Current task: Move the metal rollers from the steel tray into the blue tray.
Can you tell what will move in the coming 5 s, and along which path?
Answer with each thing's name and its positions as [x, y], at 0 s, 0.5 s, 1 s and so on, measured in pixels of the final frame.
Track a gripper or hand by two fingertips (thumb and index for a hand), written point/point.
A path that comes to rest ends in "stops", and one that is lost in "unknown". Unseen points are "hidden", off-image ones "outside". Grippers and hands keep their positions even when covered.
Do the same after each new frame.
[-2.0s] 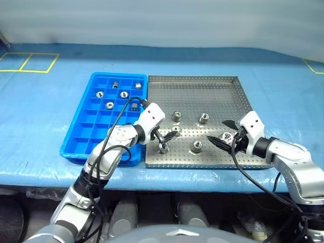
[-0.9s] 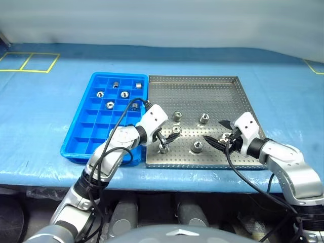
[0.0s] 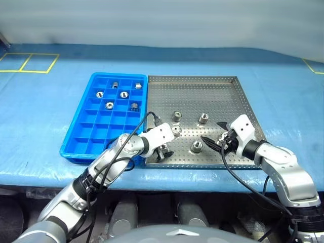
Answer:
metal roller: [163, 148] [160, 150] [161, 135] [143, 108] hidden hidden hidden hidden [87, 119] stops
metal roller: [176, 130] [175, 130] [175, 130] [178, 131] [183, 132] [184, 132] [181, 131] [177, 130] [175, 130] [174, 129] [171, 129]
metal roller: [177, 116] [175, 116] [176, 116] [179, 117] [185, 118] [186, 118] hidden hidden hidden hidden [175, 117]
metal roller: [196, 147] [195, 146] [196, 146] [198, 147] [203, 149] [204, 150] [201, 149] [198, 147] stops
metal roller: [204, 118] [202, 118] [203, 118] [206, 119] [213, 121] [214, 122] [210, 121] [206, 119] [202, 118] stops
left gripper: [174, 152]/[159, 142] [172, 149]/[158, 142] [171, 135]/[159, 128] [149, 105]/[137, 103] [109, 105]/[95, 104] [104, 111]/[91, 110] [133, 117]/[120, 114] [161, 123]/[148, 117] [184, 129]/[171, 121] [181, 127]/[169, 120] [180, 114]/[171, 110]
right gripper: [200, 137]/[216, 123] [200, 135]/[217, 121] [200, 134]/[216, 120] [194, 133]/[209, 119] [190, 133]/[205, 118] [190, 135]/[204, 120] [194, 137]/[208, 122] [197, 140]/[213, 124] [200, 141]/[217, 126] [198, 139]/[215, 124] [196, 140]/[213, 125]

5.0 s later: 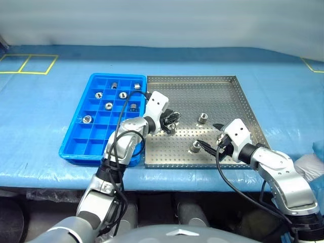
metal roller: [87, 119] [90, 118] [89, 118] [89, 118] [90, 118] hidden hidden hidden [108, 110] stops
metal roller: [171, 129] [173, 128] [174, 127] [174, 125] [175, 124] [159, 124] [132, 123] [110, 125] hidden [99, 137] hidden
metal roller: [175, 117] [178, 117] [177, 117] [177, 117] [177, 117] [161, 118] [134, 119] [112, 123] hidden hidden hidden
metal roller: [195, 146] [197, 147] [196, 147] [196, 147] [197, 147] hidden hidden hidden [211, 153] stops
metal roller: [203, 118] [205, 119] [205, 118] [205, 119] [205, 119] [208, 120] [212, 122] [219, 124] [222, 126] stops
left gripper: [180, 114]/[171, 110] [178, 124]/[166, 117] [179, 132]/[168, 122] [178, 129]/[168, 121] [180, 127]/[169, 120] [164, 126]/[153, 120] [138, 124]/[126, 120] [115, 128]/[102, 123] [110, 136]/[89, 130] [112, 137]/[84, 130] [116, 132]/[89, 126]
right gripper: [196, 140]/[213, 125] [193, 138]/[208, 123] [193, 140]/[209, 125] [193, 140]/[208, 125] [192, 140]/[207, 125] [184, 144]/[196, 126] [171, 149]/[180, 129] [164, 151]/[171, 130] [164, 147]/[172, 126] [165, 144]/[173, 124] [165, 143]/[173, 123]
white-gloved hand: [302, 179]/[295, 173] [301, 180]/[293, 173] [299, 179]/[292, 172] [295, 173]/[288, 165] [275, 142]/[271, 136] outside outside outside outside outside outside

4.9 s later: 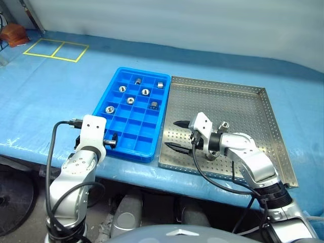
metal roller: [110, 110] [109, 110] [108, 110] hidden hidden [103, 112] stops
metal roller: hidden hidden hidden hidden [117, 94] [139, 92] [156, 106] [159, 107] [161, 109] [162, 111] [157, 113]
metal roller: hidden hidden hidden hidden [125, 103] [150, 101] [166, 115] [169, 116] [171, 118] [171, 120] [181, 112]
metal roller: [213, 154] [211, 154] [210, 153] [210, 153] [210, 153] [207, 152] stops
metal roller: [224, 127] [222, 126] [222, 126] [222, 126] [222, 126] hidden hidden hidden [216, 123] [216, 123] hidden
left gripper: [116, 133]/[88, 127] [116, 130]/[91, 125] [113, 122]/[96, 120] [118, 105]/[104, 106] [124, 88]/[111, 92] [141, 85]/[137, 90] [157, 100]/[154, 104] [161, 101]/[157, 105] [164, 102]/[159, 107] [165, 105]/[160, 109] [160, 108]/[154, 111]
right gripper: [165, 143]/[173, 123] [165, 143]/[175, 124] [167, 140]/[177, 121] [167, 132]/[179, 116] [167, 125]/[181, 110] [169, 119]/[183, 106] [165, 119]/[178, 105] [160, 123]/[174, 107] [163, 121]/[173, 111] [164, 123]/[172, 113] [175, 115]/[183, 104]

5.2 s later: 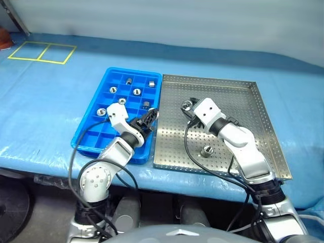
metal roller: [101, 112] hidden [105, 111] [105, 111] [104, 111] [106, 110] [114, 108] [118, 107] [121, 106] [109, 111] [82, 121]
metal roller: [153, 114] [116, 119] hidden hidden hidden hidden hidden [105, 133] hidden [95, 137] [72, 151]
metal roller: [187, 106] [182, 122] [182, 117] [179, 117] [167, 115] [143, 110] [128, 115] [127, 117] [131, 121] hidden [96, 134]
metal roller: [207, 151] [208, 152] [209, 152] [209, 152] [208, 152] [209, 153] hidden hidden hidden [212, 155] [191, 146]
metal roller: hidden hidden hidden [220, 125] [219, 124] hidden [228, 129] [233, 132] [238, 135] hidden [198, 116]
left gripper: [156, 109]/[150, 112] [119, 121]/[107, 118] [102, 135]/[89, 131] [103, 135]/[88, 131] [118, 129]/[96, 125] [135, 137]/[117, 127] [134, 139]/[114, 131] [135, 138]/[116, 129] [149, 126]/[131, 116] [189, 111]/[172, 99] [203, 139]/[185, 129]
right gripper: [181, 108]/[190, 98] [175, 127]/[182, 116] [175, 121]/[183, 111] [172, 121]/[180, 111] [161, 119]/[168, 108] [138, 115]/[145, 104] [123, 120]/[130, 109] [122, 118]/[129, 107] [139, 109]/[150, 95] [194, 118]/[208, 104] [209, 133]/[226, 123]

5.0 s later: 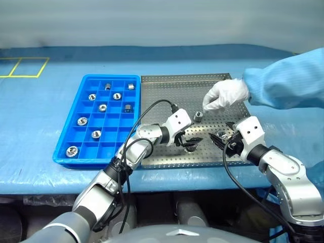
metal roller: [191, 146] [191, 146] hidden hidden hidden [165, 123] [165, 123] [166, 123] [169, 120] [175, 114] [180, 110]
metal roller: [198, 116] hidden hidden hidden hidden [173, 118] [173, 118] [174, 118] [177, 115] [185, 109] [191, 104]
left gripper: [203, 139]/[185, 129] [201, 147]/[187, 137] [198, 142]/[183, 131] [193, 133]/[178, 123] [187, 122]/[171, 112] [177, 111]/[161, 104] [172, 125]/[161, 117] [172, 126]/[162, 118] [176, 123]/[166, 115] [184, 118]/[173, 108] [190, 114]/[179, 104]
right gripper: [209, 133]/[226, 123] [206, 133]/[223, 123] [205, 132]/[222, 122] [203, 132]/[220, 121] [202, 131]/[218, 120] [200, 130]/[217, 120] [199, 130]/[216, 120] [198, 130]/[214, 119] [196, 124]/[211, 115] [192, 110]/[204, 106] [191, 101]/[199, 102]
white-gloved hand: [205, 109]/[204, 105] [192, 137]/[196, 128] [188, 129]/[190, 122] [187, 115]/[187, 109] [230, 115]/[227, 108] [319, 157]/[310, 147] stops

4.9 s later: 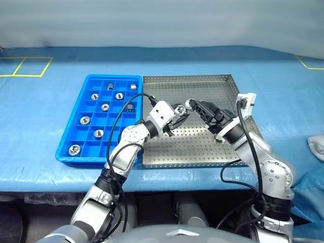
metal roller: [85, 120] [85, 120] [85, 120] [86, 120] [90, 118] [91, 117] [91, 117] [91, 117] [92, 116] [107, 111] [110, 110]
metal roller: [99, 133] [99, 133] [99, 133] [99, 133] [103, 132] hidden hidden hidden hidden [118, 126] [120, 125]
metal roller: [180, 110] [183, 110] [185, 110] [171, 107] hidden hidden hidden hidden [122, 117] [136, 115] [138, 114]
metal roller: [190, 104] [193, 104] [195, 104] [213, 106] [205, 97] [204, 98] [204, 99] [202, 101] [170, 110] [150, 121] [150, 124]
left gripper: [189, 114]/[179, 104] [192, 113]/[182, 104] [194, 113]/[184, 103] [182, 106]/[170, 102] [146, 119]/[135, 112] [130, 121]/[118, 115] [127, 121]/[116, 116] [136, 116]/[117, 108] [139, 131]/[120, 117] [130, 145]/[109, 128] [132, 143]/[112, 126]
right gripper: [190, 101]/[199, 101] [191, 100]/[198, 104] [192, 100]/[197, 104] [205, 108]/[217, 102] [196, 97]/[207, 92] [195, 99]/[206, 93] [195, 99]/[206, 93] [193, 100]/[204, 94] [163, 112]/[170, 105] [144, 125]/[151, 116] [145, 126]/[151, 115]
white-gloved hand: [319, 158]/[311, 149] [319, 158]/[311, 149] [319, 158]/[311, 149] [320, 159]/[312, 150] [322, 163]/[316, 154] [323, 164]/[318, 155] [323, 164]/[318, 155] [323, 164]/[319, 156] [323, 167]/[319, 158] outside outside

